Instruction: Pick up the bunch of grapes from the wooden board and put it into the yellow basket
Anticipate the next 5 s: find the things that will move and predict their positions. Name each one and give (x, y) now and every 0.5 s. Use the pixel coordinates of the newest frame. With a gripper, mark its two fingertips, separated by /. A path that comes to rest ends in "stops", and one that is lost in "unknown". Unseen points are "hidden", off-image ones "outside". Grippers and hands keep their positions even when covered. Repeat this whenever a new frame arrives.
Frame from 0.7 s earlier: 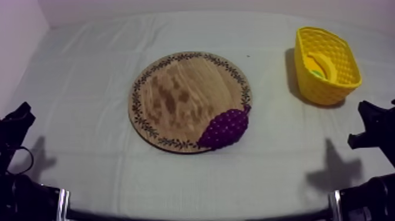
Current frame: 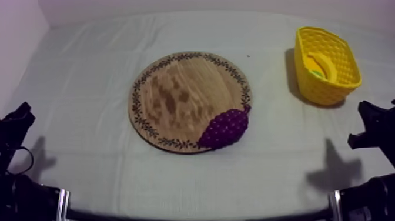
robot's right gripper: (365, 108)/(365, 108) (360, 112)/(360, 112) (369, 101)/(370, 101) (391, 44)/(392, 44) (370, 5)/(371, 6) (318, 44)/(324, 46) (280, 58)/(318, 66) (244, 86)/(289, 88) (230, 108)/(274, 105) (219, 124)/(261, 117) (216, 130)/(257, 122)

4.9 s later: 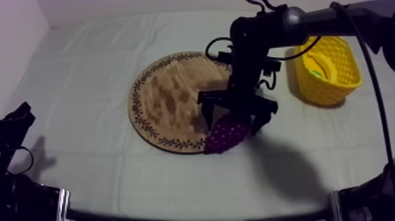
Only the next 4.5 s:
purple bunch of grapes: (228, 131) (242, 104) (257, 77) (302, 35) (328, 48) (324, 65) (316, 65) stops
robot's right gripper: (217, 130)/(258, 122) (220, 128)/(248, 122) (233, 97)/(262, 92) (290, 31)/(318, 36) (326, 40)/(352, 48) (323, 39)/(359, 49) (354, 14)/(370, 19) (373, 55)/(374, 56) (358, 111)/(359, 111) (361, 110)/(361, 110)

